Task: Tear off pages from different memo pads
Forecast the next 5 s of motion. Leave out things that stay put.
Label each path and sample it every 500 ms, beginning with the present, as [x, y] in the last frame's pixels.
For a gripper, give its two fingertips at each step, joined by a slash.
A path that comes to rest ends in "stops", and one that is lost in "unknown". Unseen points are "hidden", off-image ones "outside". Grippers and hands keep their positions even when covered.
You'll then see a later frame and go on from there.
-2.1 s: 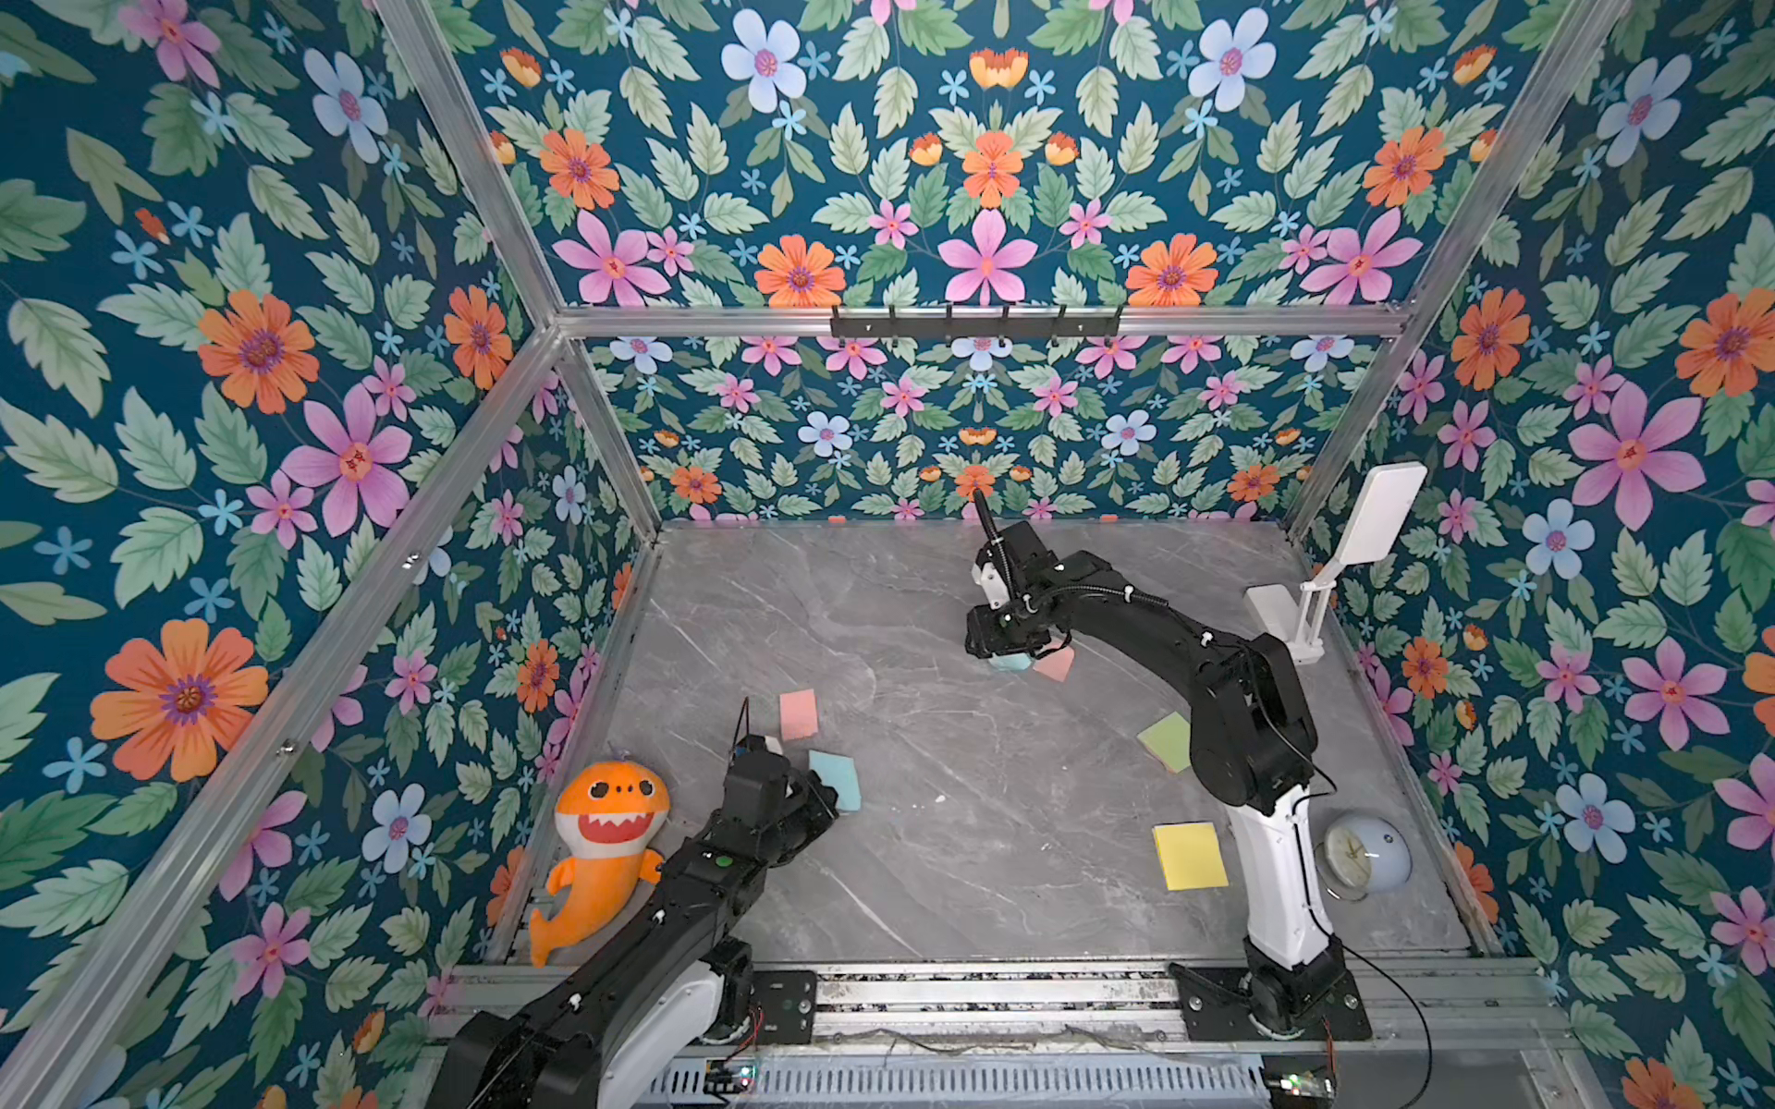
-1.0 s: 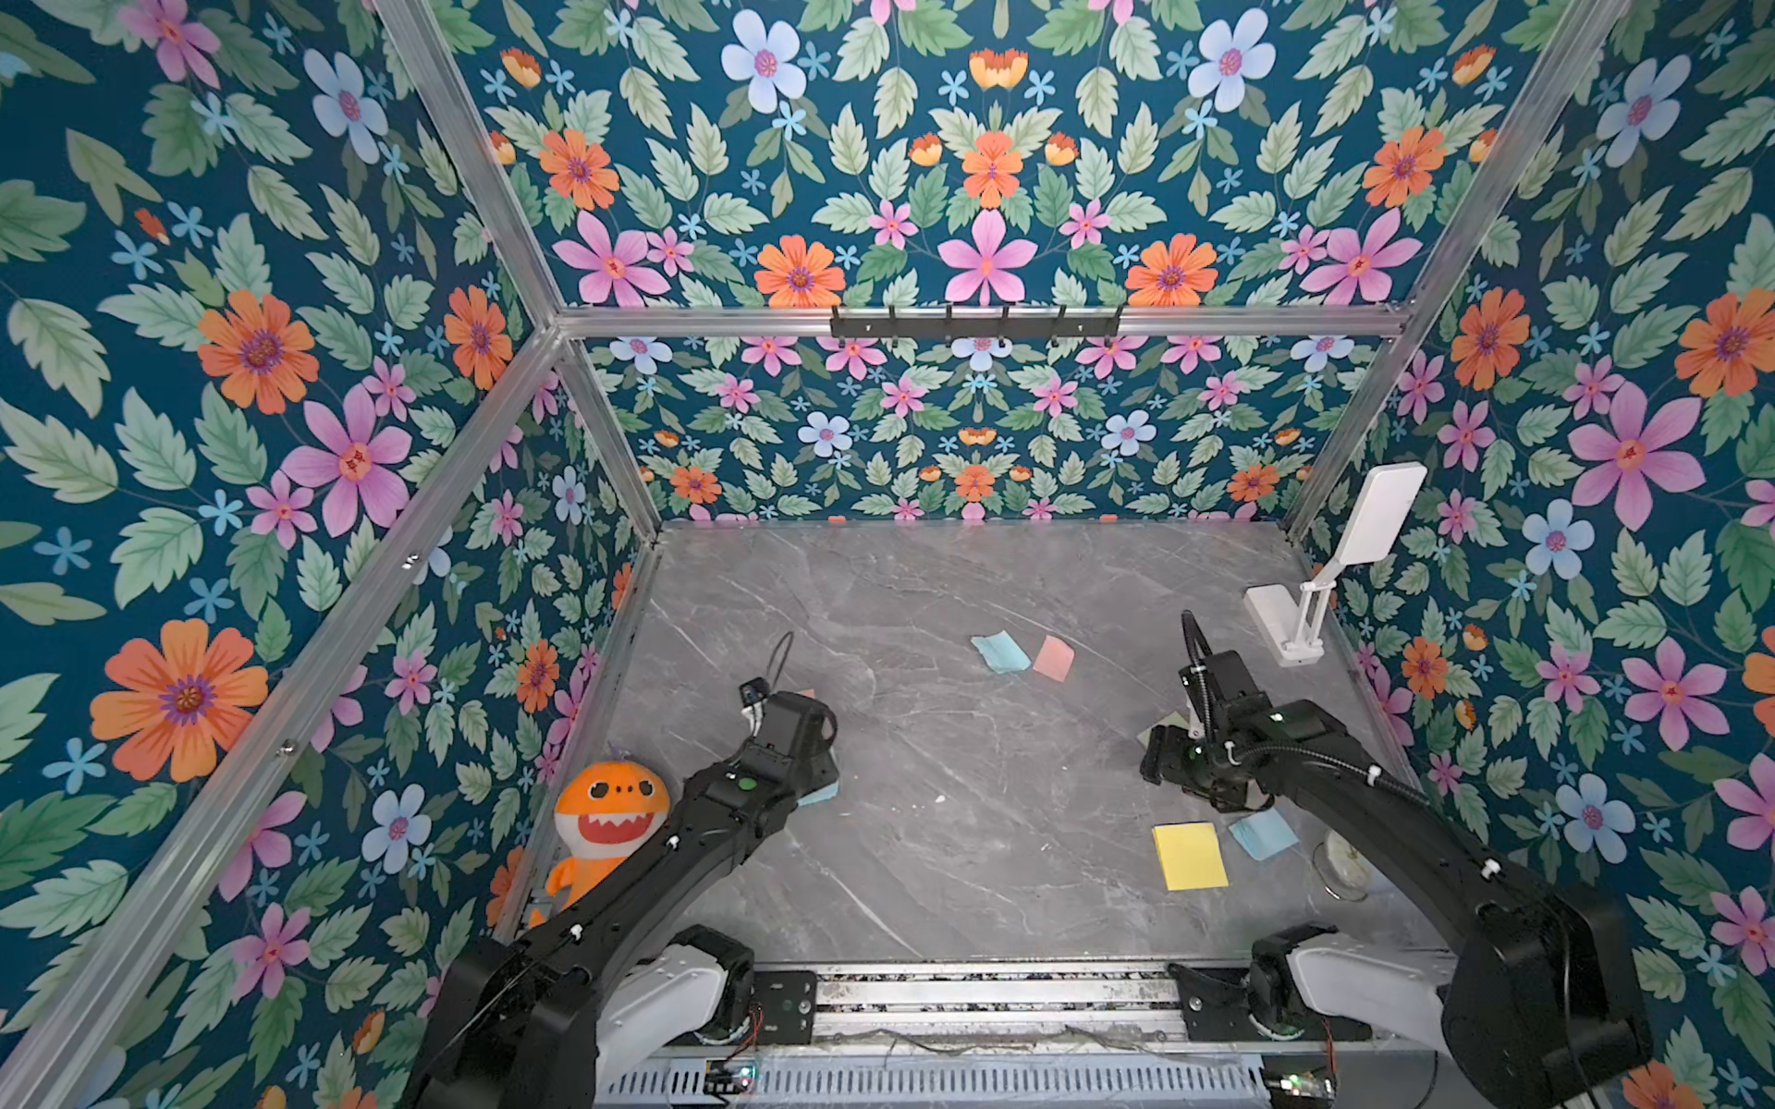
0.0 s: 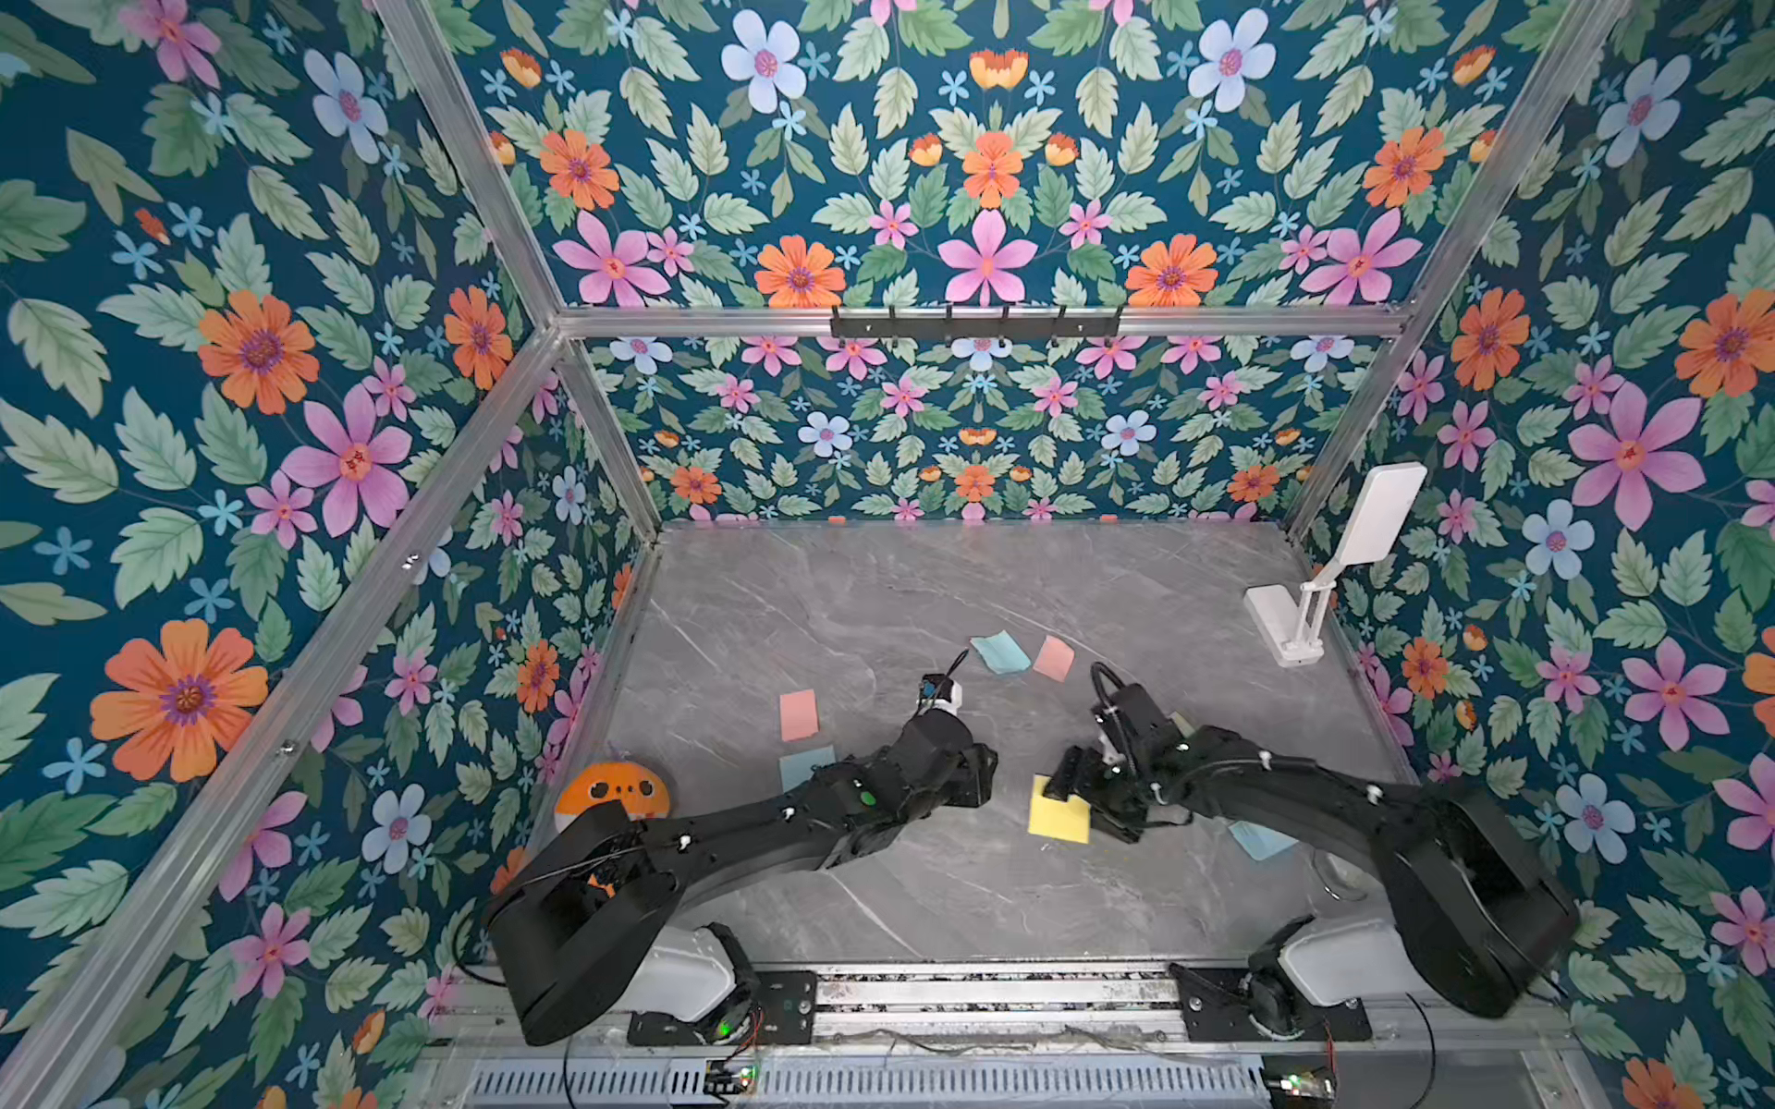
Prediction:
yellow memo pad: [1059, 810] [965, 774] [965, 776] [965, 785] [968, 776] [966, 774] [963, 775] [959, 785] [950, 805] [943, 821] [943, 821]
yellow memo page: [1059, 810] [965, 774] [965, 776] [965, 785] [968, 776] [966, 774] [963, 775] [959, 785] [950, 805] [943, 821] [943, 821]
left gripper: [993, 754]/[987, 796] [954, 771]/[951, 816] [960, 788]/[959, 828] [935, 757]/[932, 790] [987, 801]/[985, 840] [968, 793]/[973, 836] [985, 797]/[988, 838] [985, 805]/[985, 843] [943, 800]/[942, 835] [915, 796]/[911, 827] [929, 804]/[924, 837]
right gripper: [1051, 785]/[1098, 826] [989, 734]/[1032, 762] [978, 732]/[1021, 751] [976, 782]/[1012, 801] [951, 704]/[990, 715] [963, 746]/[1000, 757] [950, 742]/[979, 754] [932, 739]/[957, 752] [949, 776]/[979, 791] [966, 813]/[1000, 830] [951, 823]/[979, 840]

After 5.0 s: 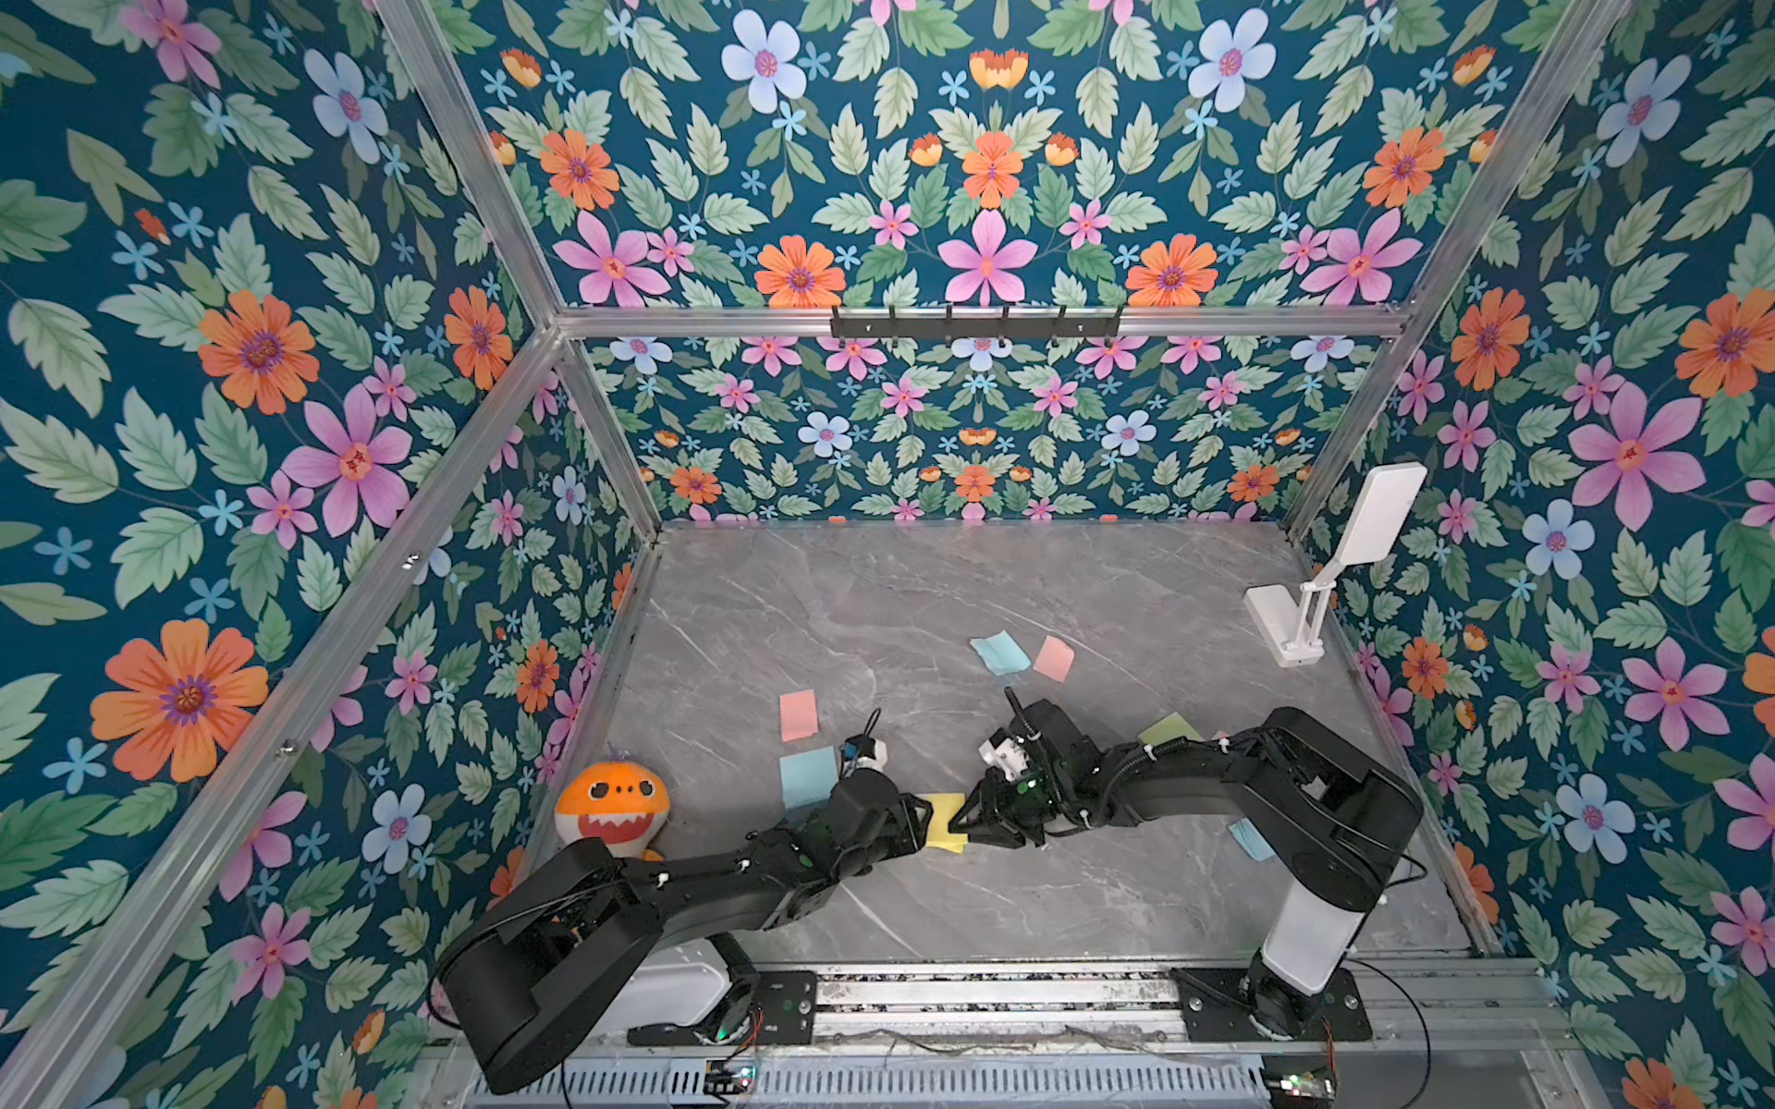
yellow memo pad: [943, 821] [943, 826] [937, 815] [958, 780] [967, 763] [960, 772] [960, 801] [966, 807] [972, 812] stops
yellow memo page: [943, 821] [943, 826] [937, 815] [958, 780] [967, 763] [960, 772] [960, 798] [965, 803] [970, 807] stops
left gripper: [929, 804]/[924, 837] [929, 807]/[924, 840] [937, 793]/[926, 832] [937, 757]/[930, 780] [941, 731]/[934, 745] [944, 730]/[935, 742] [943, 754]/[935, 765] [949, 761]/[940, 773] [956, 767]/[945, 780] stops
right gripper: [951, 823]/[979, 840] [962, 829]/[985, 843] [957, 818]/[979, 829] [981, 783]/[993, 794] [992, 764]/[999, 775] [995, 770]/[1003, 781] [1001, 812]/[1026, 835] [987, 811]/[1013, 840] [973, 810]/[1001, 845] stops

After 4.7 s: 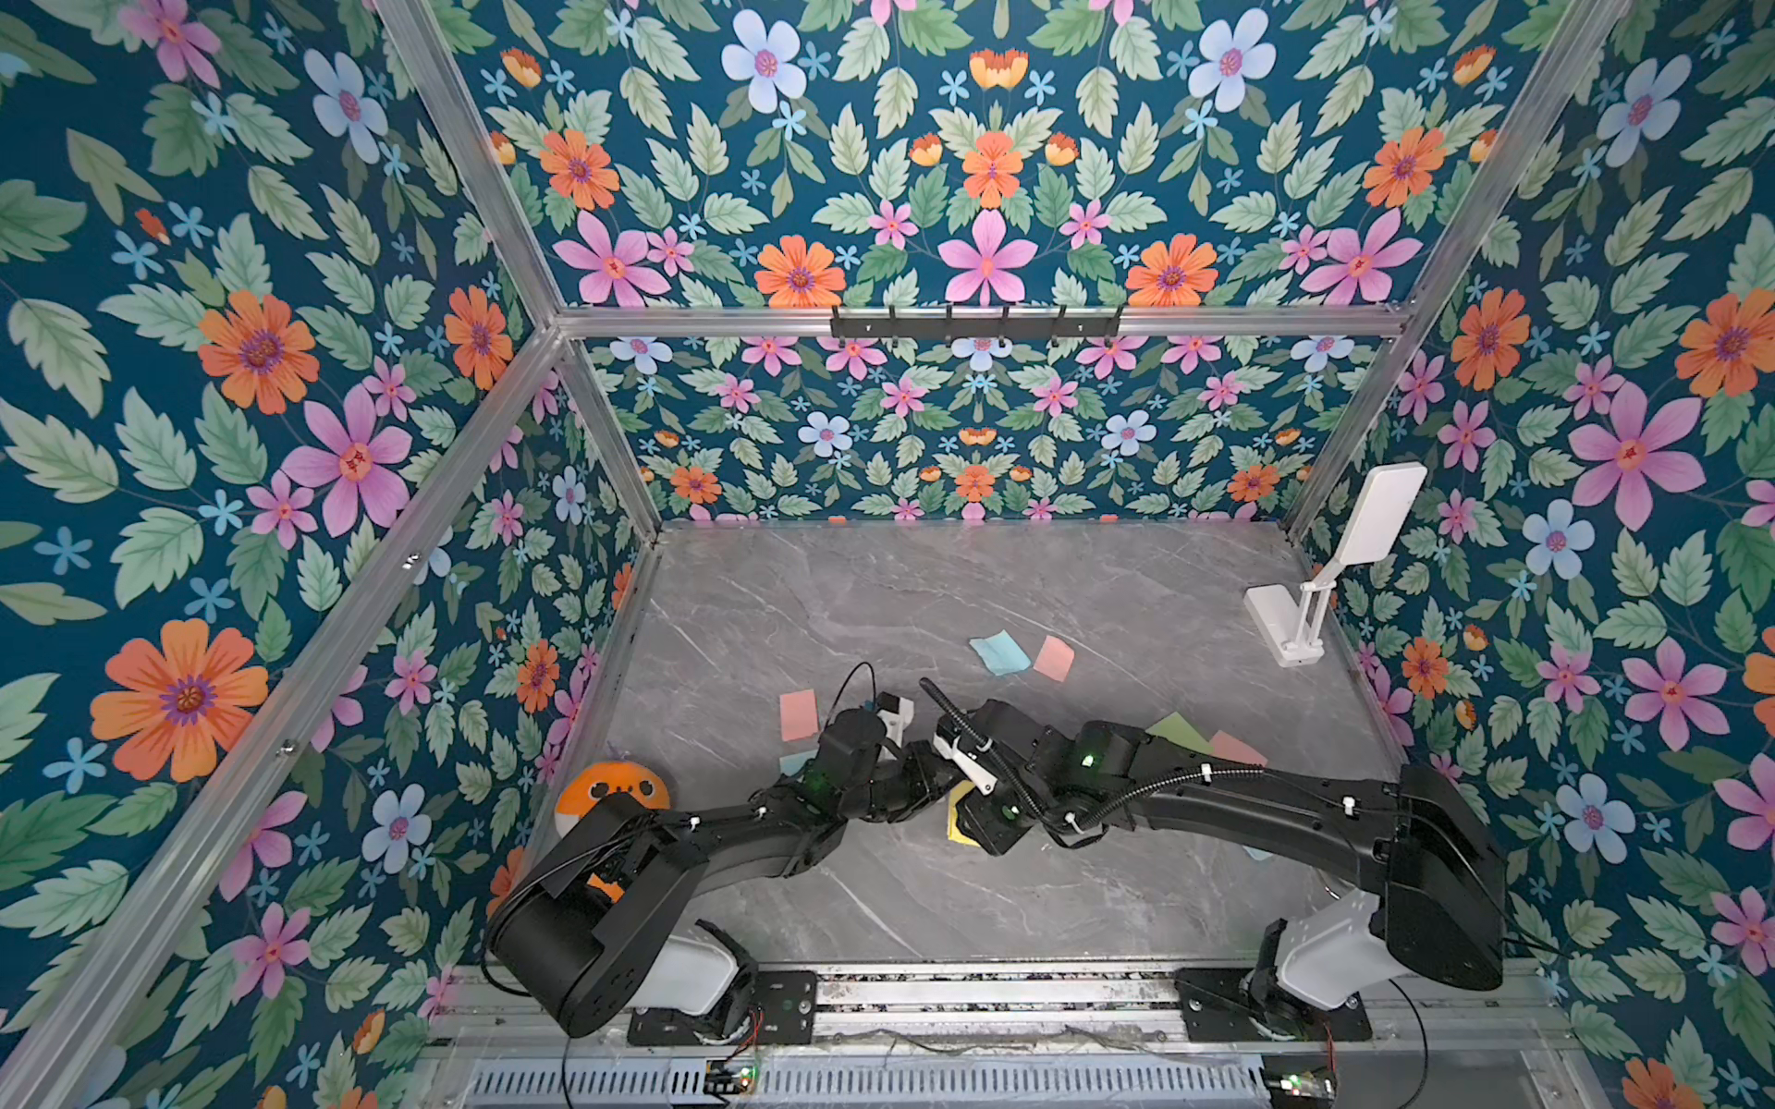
yellow memo pad: [976, 815] [976, 818] [976, 818] [974, 818] [973, 818] [973, 821] [973, 822] [972, 798] [968, 780] stops
yellow memo page: [973, 812] [976, 815] [976, 815] [974, 813] [973, 814] [973, 819] [973, 819] [972, 798] [968, 779] stops
right gripper: [960, 807]/[987, 846] [968, 804]/[993, 843] [979, 787]/[996, 823] [985, 793]/[998, 810] [984, 811]/[1000, 829] [969, 819]/[989, 847] [952, 814]/[976, 845] [959, 798]/[990, 828] [969, 786]/[1001, 815] [973, 792]/[1001, 817] [994, 766]/[1016, 788]

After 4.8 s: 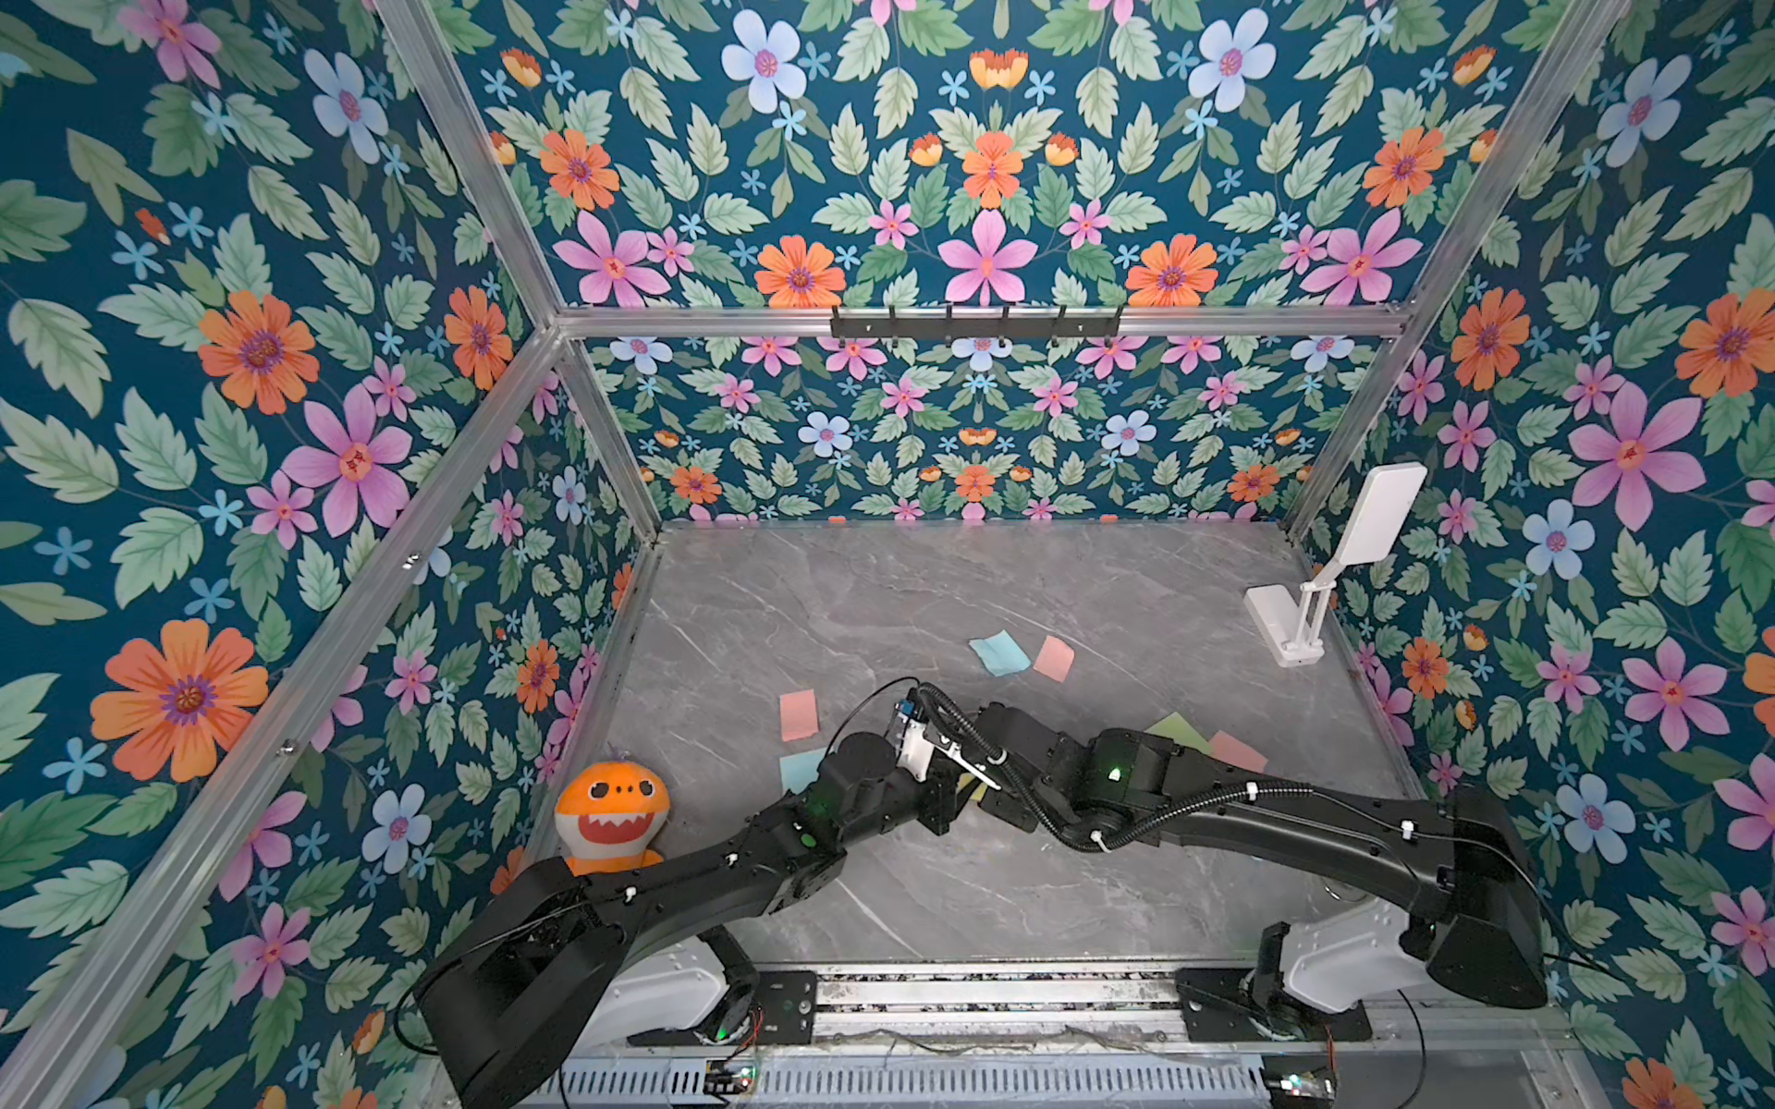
yellow memo pad: [965, 785] [956, 775] [954, 768] [979, 771] [981, 751] [966, 742] [935, 764] [921, 795] [939, 777] [950, 761] [943, 759]
yellow memo page: [971, 782] [977, 753] [986, 731] [1009, 737] [1001, 729] hidden hidden [1051, 699] hidden hidden hidden
left gripper: [973, 776]/[960, 810] [961, 770]/[946, 803] [956, 765]/[939, 797] [979, 765]/[960, 787] [981, 746]/[962, 762] [968, 737]/[952, 753] [935, 759]/[926, 774] [920, 788]/[913, 803] [937, 773]/[928, 784] [945, 758]/[938, 767] [940, 754]/[935, 765]
right gripper: [976, 796]/[1001, 818] [1019, 722]/[1038, 744] [1047, 674]/[1060, 695] [1012, 732]/[1023, 743] [1002, 732]/[1015, 752] [1027, 690]/[1038, 720] [1034, 674]/[1049, 694] [1000, 720]/[1025, 733] [958, 763]/[989, 783] stops

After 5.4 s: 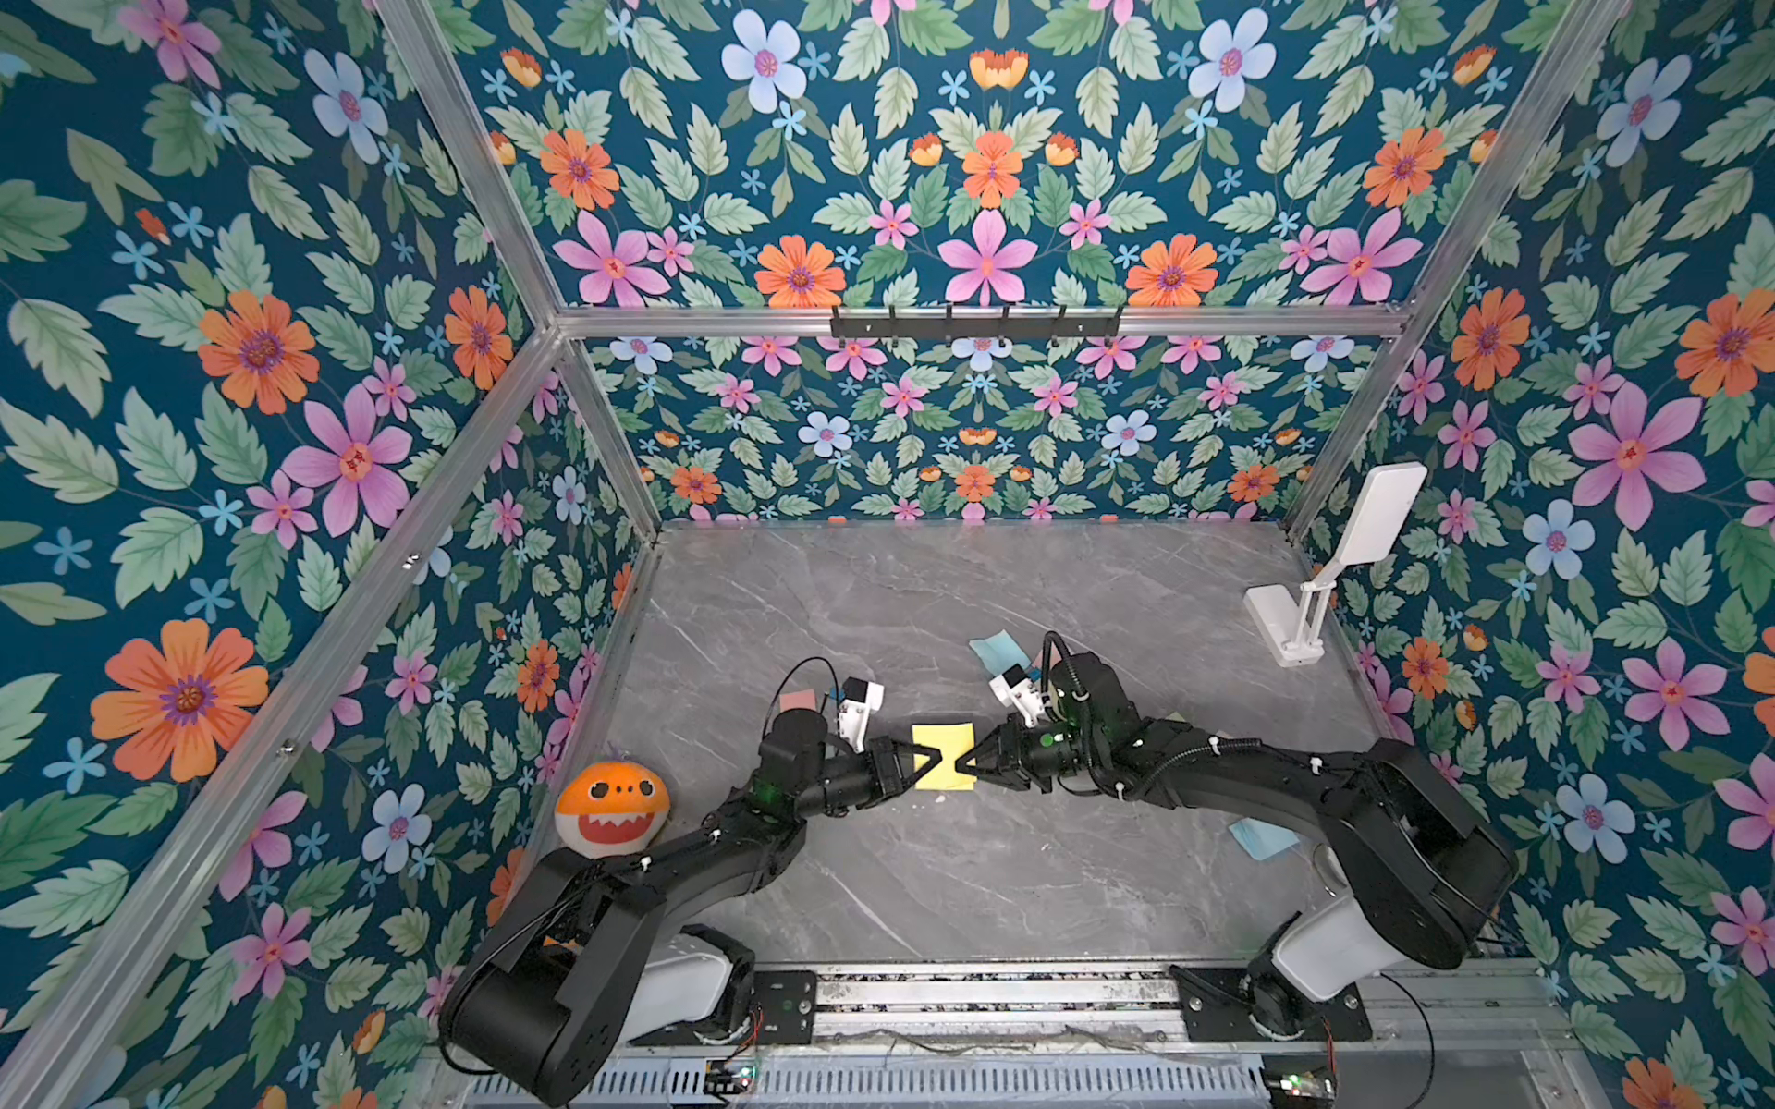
yellow memo pad: [943, 757] [916, 809] [838, 846] [857, 846] [865, 843] [843, 844] [826, 846] stops
green memo pad: [1173, 740] [1173, 740] [1173, 740] [1173, 740] [1173, 740] [1173, 740] [1173, 740] hidden [1173, 740] [1161, 765] [1148, 796]
left gripper: [940, 751]/[935, 762] [887, 718]/[873, 752] [882, 679]/[871, 724] [877, 689]/[868, 731] [899, 698]/[887, 740] [899, 688]/[887, 731] [927, 702]/[915, 745] [1019, 750]/[1006, 789] [1086, 773]/[1074, 809] [1080, 770]/[1066, 807] [1070, 764]/[1055, 803]
right gripper: [954, 762]/[979, 779] [924, 814]/[955, 828] [849, 846]/[885, 862] [861, 826]/[899, 857] [907, 816]/[937, 839] [878, 818]/[907, 840] [928, 788]/[957, 811] [1093, 718]/[1125, 744] [1160, 696]/[1190, 724] [1130, 718]/[1165, 745] [1098, 745]/[1137, 768]

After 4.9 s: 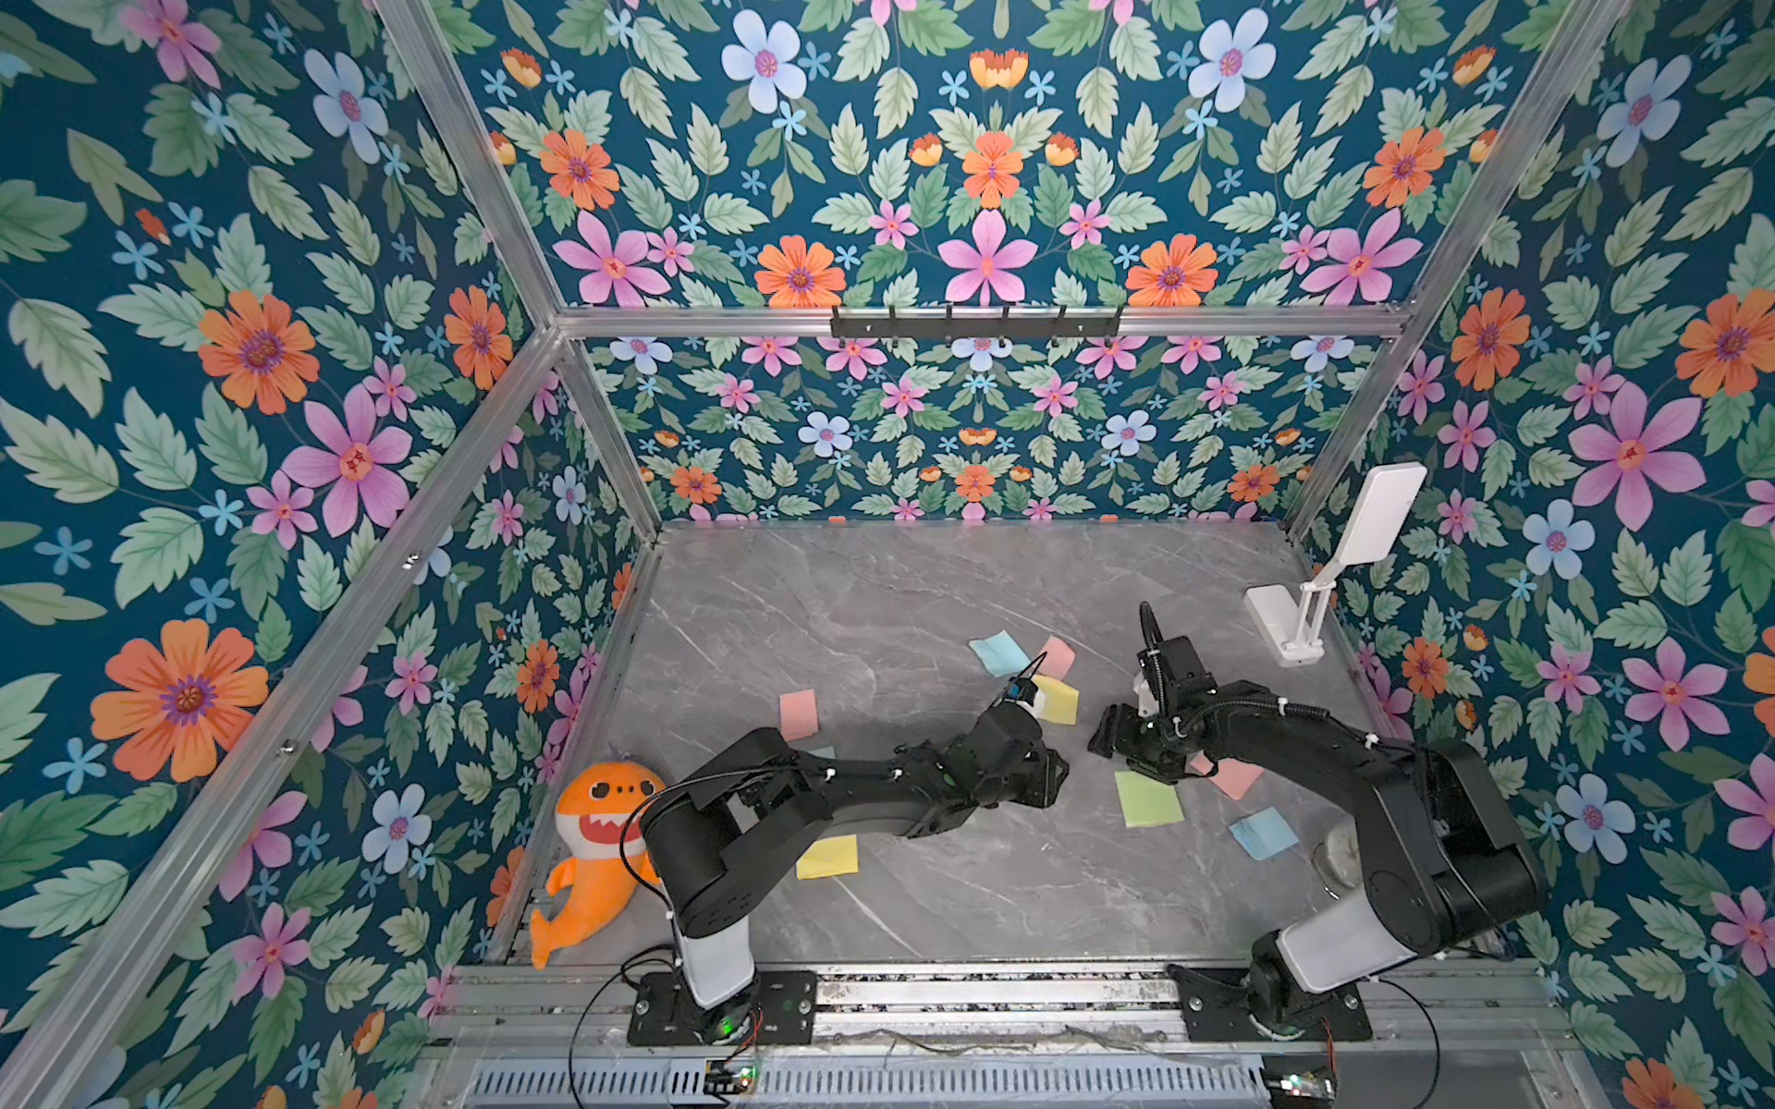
green memo pad: [1148, 796] [1148, 797] [1148, 798] [1078, 793] [1065, 790] [1043, 798] stops
left gripper: [1065, 762]/[1051, 801] [1089, 773]/[1073, 810] [1113, 783]/[1094, 819] [1053, 779]/[1039, 820] [1046, 812]/[1026, 851] [1026, 800]/[1009, 837] [1022, 792]/[1008, 828] [1039, 815]/[1023, 851] [1032, 778]/[1017, 810] [1034, 785]/[1018, 818] [1037, 792]/[1020, 823]
right gripper: [1093, 743]/[1132, 765] [1118, 754]/[1159, 782] [1143, 766]/[1187, 798] [1063, 788]/[1108, 810] [1082, 751]/[1123, 771] [1038, 801]/[1079, 815] [1046, 800]/[1085, 819] [1051, 781]/[1090, 803] [1053, 802]/[1088, 831] stops

